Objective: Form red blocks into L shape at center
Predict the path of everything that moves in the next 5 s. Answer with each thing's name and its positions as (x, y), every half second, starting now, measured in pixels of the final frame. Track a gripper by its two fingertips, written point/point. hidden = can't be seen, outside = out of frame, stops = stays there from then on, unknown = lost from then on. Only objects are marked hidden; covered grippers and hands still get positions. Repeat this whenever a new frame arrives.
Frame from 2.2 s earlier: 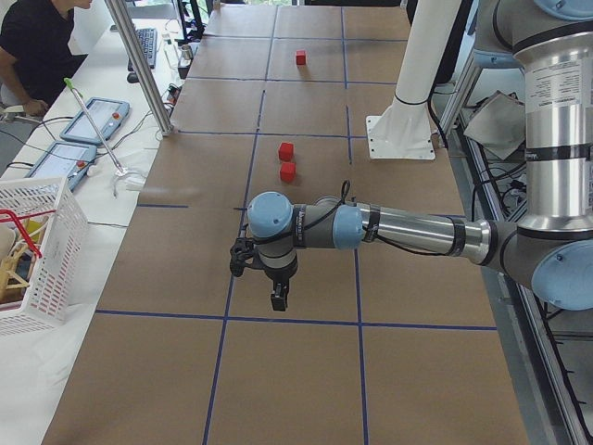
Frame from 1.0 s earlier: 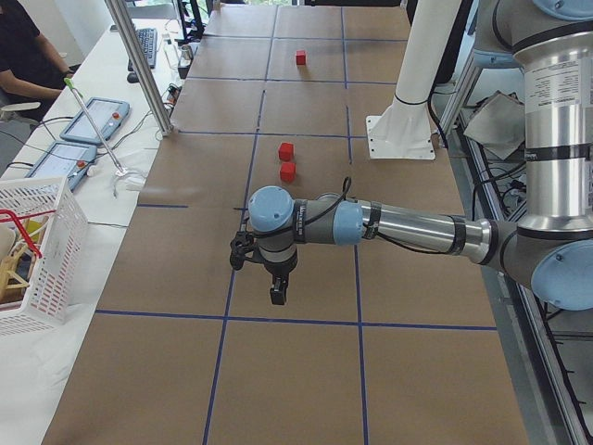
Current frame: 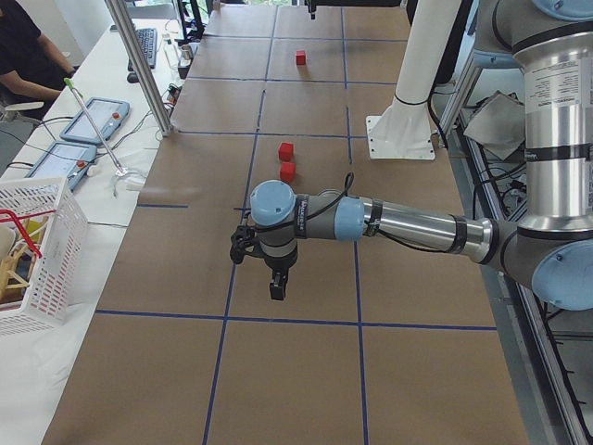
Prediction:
red cube: (301, 57) (301, 57) (301, 57) (301, 57) (300, 57) (298, 57) (299, 74) (301, 97) (303, 112) (305, 126) (306, 129)
robot's right gripper: (318, 25)/(316, 18) (308, 40)/(307, 33) (305, 55)/(305, 48) (305, 60)/(305, 51) (307, 63)/(307, 55) (307, 64)/(307, 59) (302, 77)/(302, 73) (305, 106)/(306, 101) (304, 128)/(306, 121) (307, 133)/(310, 127) (308, 135)/(310, 128)

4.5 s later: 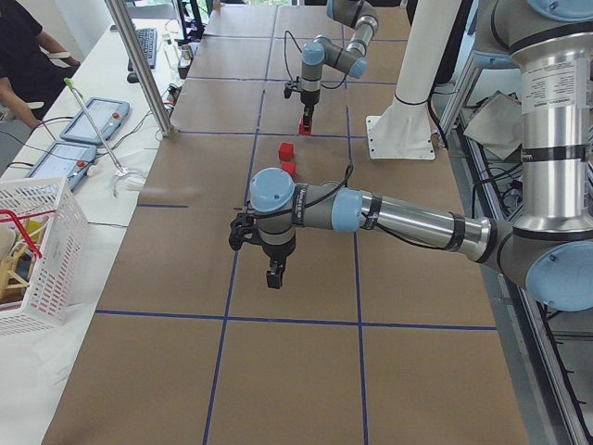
robot's left gripper: (278, 284)/(286, 253) (278, 284)/(286, 253) (278, 284)/(286, 254) (278, 284)/(286, 253) (279, 277)/(288, 248) (281, 230)/(288, 205) (295, 162)/(303, 143) (294, 150)/(302, 134) (287, 153)/(295, 139) (283, 156)/(291, 142) (281, 156)/(287, 145)
robot's right gripper: (307, 134)/(310, 127) (308, 135)/(310, 128) (309, 138)/(311, 131) (308, 139)/(312, 128) (305, 118)/(309, 108) (307, 79)/(312, 71) (306, 64)/(310, 56) stops

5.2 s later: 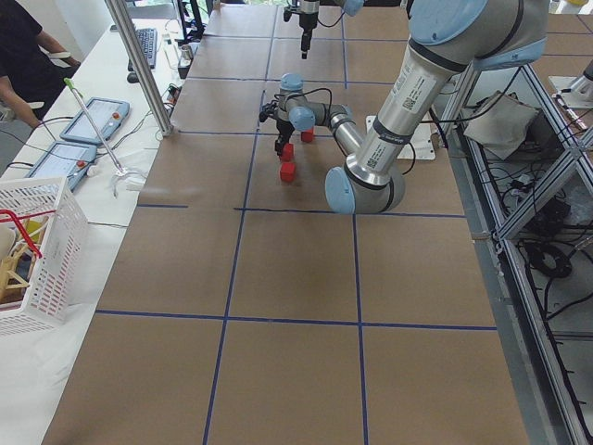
red cube: (286, 151) (288, 143) (289, 134) (291, 125) (292, 127) (294, 129) (296, 131) stops
robot's left gripper: (280, 155)/(286, 145) (283, 138)/(286, 130) (286, 127)/(288, 119) (287, 130)/(288, 122) (288, 132)/(289, 124) (289, 133)/(291, 125) (293, 135)/(294, 127) (294, 135)/(295, 128) (294, 135)/(296, 127) (294, 136)/(296, 124) (296, 128)/(298, 113)

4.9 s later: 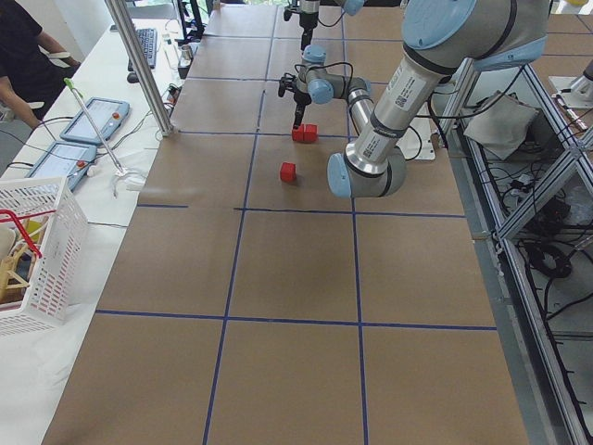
red cube: (287, 172) (287, 172) (287, 172) (287, 172) (287, 172) (287, 172) (287, 167) (287, 160) (287, 154) (288, 149) (290, 145)
robot's left gripper: (296, 129)/(298, 114) (292, 138)/(295, 122) (280, 154)/(286, 139) (276, 167)/(282, 152) (277, 172)/(281, 156) (277, 177)/(281, 160) (279, 178)/(283, 163) (284, 174)/(286, 165) (284, 165)/(279, 156) (293, 156)/(284, 148) (299, 146)/(288, 141)

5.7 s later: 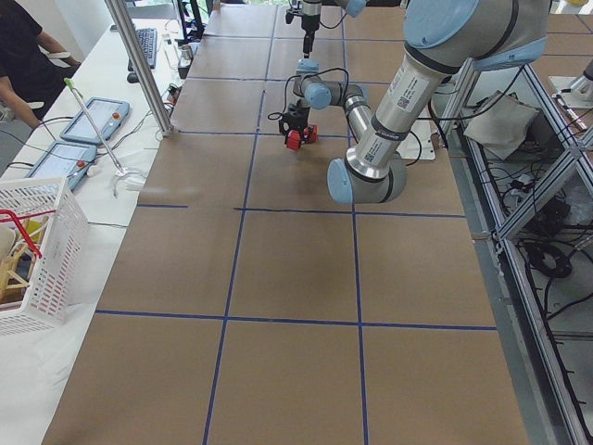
robot's left gripper: (299, 148)/(287, 145) (297, 148)/(285, 145) (297, 148)/(285, 145) (299, 147)/(286, 145) (302, 147)/(290, 145) (303, 147)/(291, 145) (303, 144)/(290, 142) (307, 144)/(287, 141) (310, 138)/(290, 133) (316, 142)/(299, 131) (306, 171)/(293, 156)
robot's right gripper: (309, 65)/(313, 56) (310, 65)/(313, 56) (310, 65)/(313, 56) (310, 65)/(313, 57) (310, 65)/(314, 56) (310, 65)/(314, 56) (310, 65)/(314, 56) (310, 65)/(314, 57) (310, 65)/(314, 56) (304, 54)/(309, 46) (301, 36)/(306, 28)

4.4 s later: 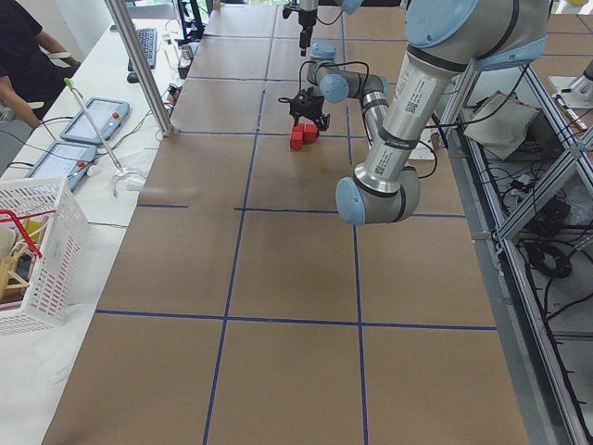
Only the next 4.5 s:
robot's left gripper: (316, 138)/(297, 128) (310, 162)/(296, 148) (293, 193)/(286, 174) (273, 233)/(275, 209) (257, 284)/(268, 255) (262, 312)/(270, 278) stops
robot's right gripper: (306, 59)/(311, 51) (301, 42)/(306, 34) (303, 23)/(306, 15) (308, 4)/outside outside outside outside stops

